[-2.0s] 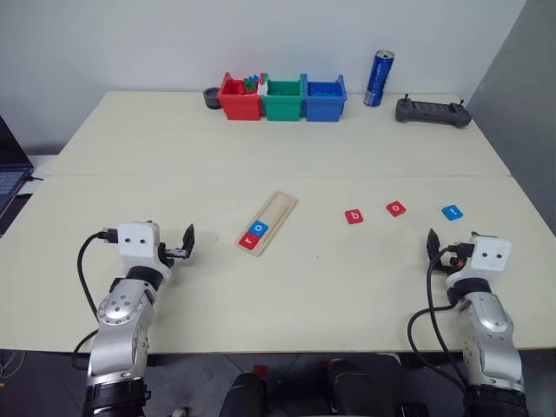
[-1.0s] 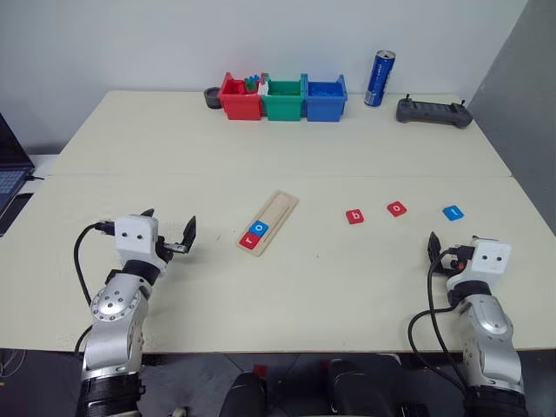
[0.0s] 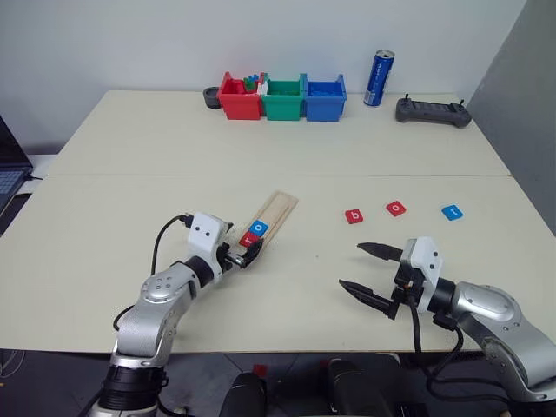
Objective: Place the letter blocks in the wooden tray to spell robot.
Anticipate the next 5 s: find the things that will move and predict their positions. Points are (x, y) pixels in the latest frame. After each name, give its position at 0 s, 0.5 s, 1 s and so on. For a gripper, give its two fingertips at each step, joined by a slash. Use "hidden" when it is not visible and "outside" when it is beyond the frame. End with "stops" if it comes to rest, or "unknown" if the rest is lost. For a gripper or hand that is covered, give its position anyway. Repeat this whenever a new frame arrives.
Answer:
wooden tray: (268, 223) (268, 223) (269, 222) (271, 223) (274, 222) (284, 251) (308, 282) (314, 288) stops
red letter r block: (249, 241) (249, 241) (251, 240) (255, 241) (255, 239) (258, 259) (275, 279) stops
blue letter o block: (258, 228) (258, 228) (261, 228) (262, 228) (265, 227) (274, 252) (295, 279) (301, 283) (301, 283) (299, 283) (295, 284)
left gripper: (233, 223)/(263, 238) (240, 224)/(273, 236) (243, 228)/(275, 242) (247, 229)/(278, 245) (247, 229)/(275, 243) (257, 247)/(273, 272) (283, 264)/(283, 299) (290, 267)/(286, 303) (291, 265)/(286, 303) (281, 258)/(280, 298) (256, 248)/(263, 288)
right gripper: (339, 280)/(356, 245) (335, 281)/(354, 245) (335, 288)/(354, 251) (336, 291)/(354, 255) (335, 289)/(354, 254) (356, 307)/(371, 268) (383, 320)/(395, 279) (383, 308)/(398, 268) (382, 304)/(396, 264) (370, 283)/(388, 247) (347, 235)/(375, 212)

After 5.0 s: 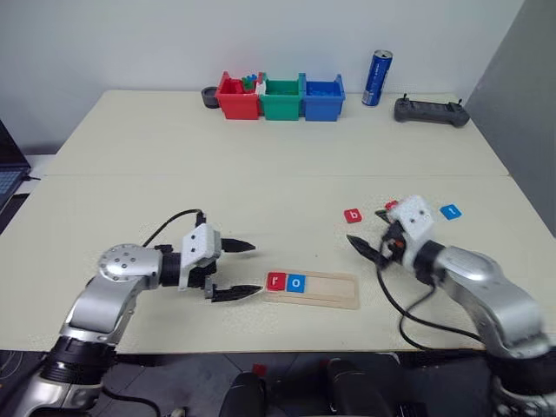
red letter b block: (353, 215) (353, 215) (353, 215) (353, 215) (353, 215) (353, 215) (353, 215) (359, 229) (374, 252) (386, 272) (388, 275)
left gripper: (256, 248)/(263, 288) (258, 240)/(266, 280) (264, 240)/(272, 281) (262, 242)/(270, 283) (265, 243)/(273, 284) (262, 242)/(270, 283) (251, 239)/(260, 280) (253, 242)/(261, 283) (259, 246)/(266, 287) (268, 248)/(273, 290) (265, 256)/(268, 301)
right gripper: (347, 235)/(375, 212) (366, 225)/(399, 211) (383, 232)/(423, 222) (406, 226)/(446, 220) (403, 228)/(443, 222) (385, 215)/(420, 200) (347, 216)/(378, 203) (346, 232)/(371, 222) (363, 255)/(384, 249) (376, 275)/(396, 271) (374, 238)/(414, 235)

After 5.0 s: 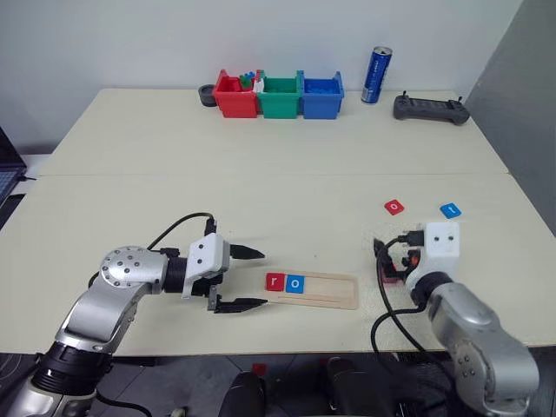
red letter b block: (388, 275) (388, 275) (388, 275) (388, 275) (383, 275) (354, 276) (328, 279) (321, 283) (317, 284) stops
left gripper: (265, 256)/(268, 301) (260, 256)/(259, 303) (258, 258)/(257, 305) (256, 260)/(254, 307) (256, 260)/(254, 307) (253, 263)/(251, 309) (254, 263)/(252, 310) (255, 263)/(253, 310) (258, 262)/(256, 308) (261, 259)/(261, 306) (261, 255)/(261, 302)
right gripper: (374, 238)/(414, 235) (385, 253)/(410, 224) (384, 268)/(402, 236) (384, 283)/(394, 248) (374, 292)/(380, 258) (347, 289)/(351, 263) (322, 288)/(324, 268) (315, 293)/(318, 273) (312, 295)/(314, 267) (320, 303)/(322, 270) (318, 268)/(341, 242)

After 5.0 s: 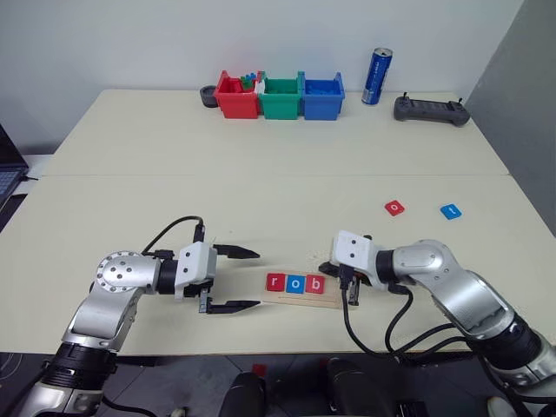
red letter o block: (394, 208) (394, 208) (394, 208) (396, 209) (399, 212) (397, 255) (394, 276) stops
left gripper: (261, 255)/(261, 302) (262, 256)/(263, 302) (264, 256)/(265, 302) (266, 255)/(267, 301) (268, 255)/(269, 302) (273, 258)/(273, 305) (275, 259)/(275, 306) (279, 255)/(278, 303) (278, 255)/(277, 302) (273, 257)/(272, 305) (269, 258)/(266, 305)
right gripper: (318, 268)/(341, 242) (341, 243)/(366, 220) (364, 218)/(392, 199) (379, 209)/(402, 198) (390, 217)/(407, 205) (388, 259)/(407, 252) (381, 266)/(414, 262) (393, 234)/(425, 219) (388, 278)/(402, 246) (388, 291)/(394, 259) (388, 287)/(393, 263)

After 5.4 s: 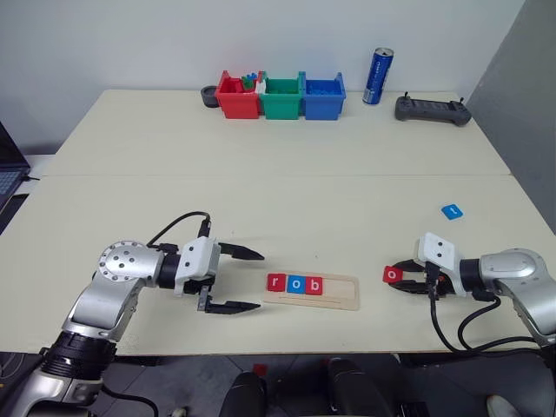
red letter o block: (393, 275) (348, 284) (332, 285) (332, 286) (333, 287) (334, 288) (333, 288) (325, 285) stops
right gripper: (388, 284)/(392, 266) (344, 294)/(347, 274) (328, 296)/(332, 276) (327, 299)/(331, 272) (327, 302)/(332, 265) (344, 288)/(347, 276) (343, 292)/(345, 288) (334, 290)/(336, 287) (363, 260)/(375, 239) (417, 215)/(441, 198) (439, 210)/(459, 202)

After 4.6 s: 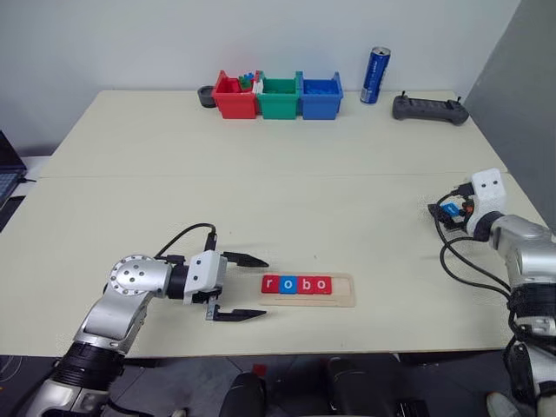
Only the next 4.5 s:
blue letter t block: (451, 211) (453, 210) (402, 263) (382, 276) (384, 276) (384, 276) (382, 277) (365, 279) (351, 283) (343, 285)
right gripper: (428, 206)/(455, 191) (442, 211)/(460, 205) (393, 267)/(409, 257) (370, 258)/(401, 253) (380, 280)/(396, 256) (383, 290)/(389, 256) (380, 287)/(384, 266) (363, 289)/(366, 270) (348, 294)/(352, 274) (342, 296)/(344, 276)

